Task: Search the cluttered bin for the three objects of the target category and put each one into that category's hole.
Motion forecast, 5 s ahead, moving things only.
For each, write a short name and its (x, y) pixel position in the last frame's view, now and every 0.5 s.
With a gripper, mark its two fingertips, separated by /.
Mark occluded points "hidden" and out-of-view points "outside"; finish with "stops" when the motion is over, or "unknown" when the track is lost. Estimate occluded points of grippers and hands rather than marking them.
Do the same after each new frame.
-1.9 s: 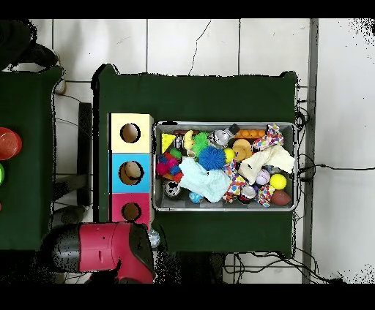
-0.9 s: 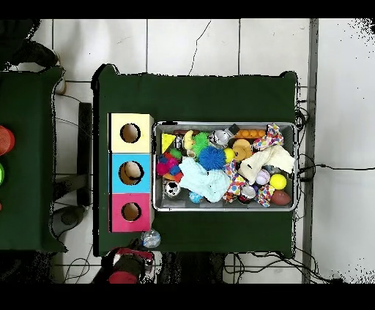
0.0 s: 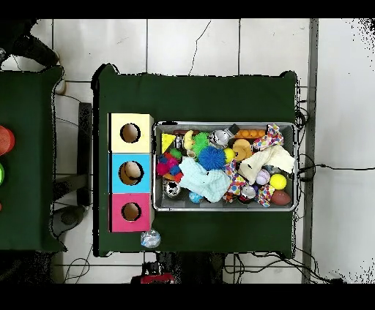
gripper: (157, 262)/(157, 262) (160, 266)/(160, 266) (147, 269)/(147, 269) (124, 278)/(124, 278) (118, 278)/(118, 278) (119, 279)/(119, 279) (126, 286)/(126, 286) (129, 273)/(129, 273) (134, 267)/(134, 267) (144, 262)/(144, 262) (156, 261)/(156, 261)

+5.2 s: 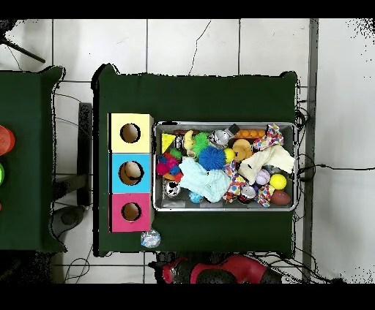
gripper: (158, 261)/(158, 261) (157, 259)/(157, 259) (153, 252)/(153, 252) (152, 249)/(152, 249) (156, 249)/(156, 249) (157, 247)/(157, 247) (157, 246)/(157, 246) (157, 247)/(158, 247) (152, 252)/(158, 248) stops

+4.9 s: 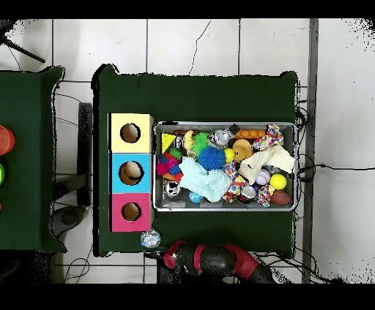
gripper: (153, 251)/(159, 245) (153, 252)/(159, 246) (154, 254)/(160, 247) (166, 255)/(172, 248) (169, 254)/(175, 247) (164, 252)/(171, 246) (160, 252)/(166, 246) (158, 250)/(164, 246) (158, 249)/(164, 245) (161, 238)/(167, 235) (171, 219)/(176, 218)

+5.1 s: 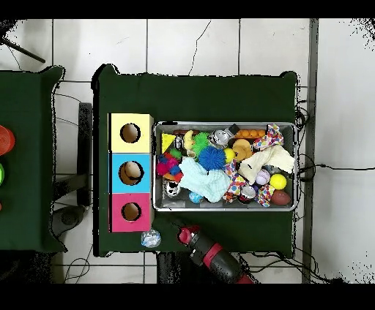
clear plastic bottle: (151, 239) (151, 239) (150, 239) (144, 241) stops
gripper: (171, 218)/(176, 217) (169, 218)/(174, 216) (155, 233)/(161, 231) (150, 248)/(155, 245) (153, 246)/(153, 246) (154, 245)/(154, 245) (155, 248)/(157, 246) (152, 252)/(158, 248) (152, 250)/(158, 245) (155, 243)/(162, 239) (157, 241)/(164, 237)

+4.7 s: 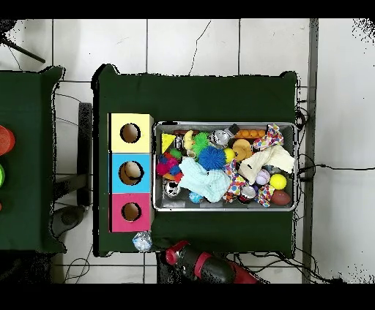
gripper: (156, 242)/(163, 238) (157, 240)/(164, 237) (157, 240)/(164, 236) (157, 239)/(164, 236) (158, 238)/(164, 236) (157, 240)/(164, 237) (158, 251)/(165, 247) (158, 254)/(165, 251) (163, 247)/(169, 245) (165, 242)/(171, 241) (164, 240)/(170, 239)

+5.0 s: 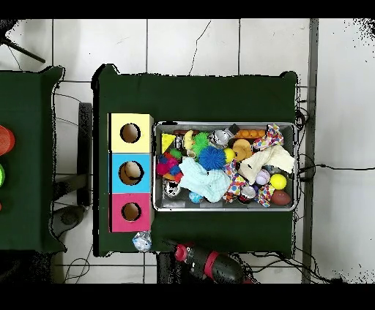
clear plastic bottle: (142, 241) (142, 241) (142, 241) (142, 241) (142, 241) (141, 241) (141, 241) (141, 241) (140, 242) (136, 248) (135, 250)
gripper: (164, 240)/(170, 239) (163, 237)/(169, 236) (157, 238)/(162, 236) (152, 236)/(157, 234) (148, 235)/(154, 233) (145, 234)/(151, 232) (146, 230)/(149, 229) (149, 223)/(149, 223) (148, 224)/(148, 224) (145, 243)/(145, 243) (148, 272)/(148, 272)

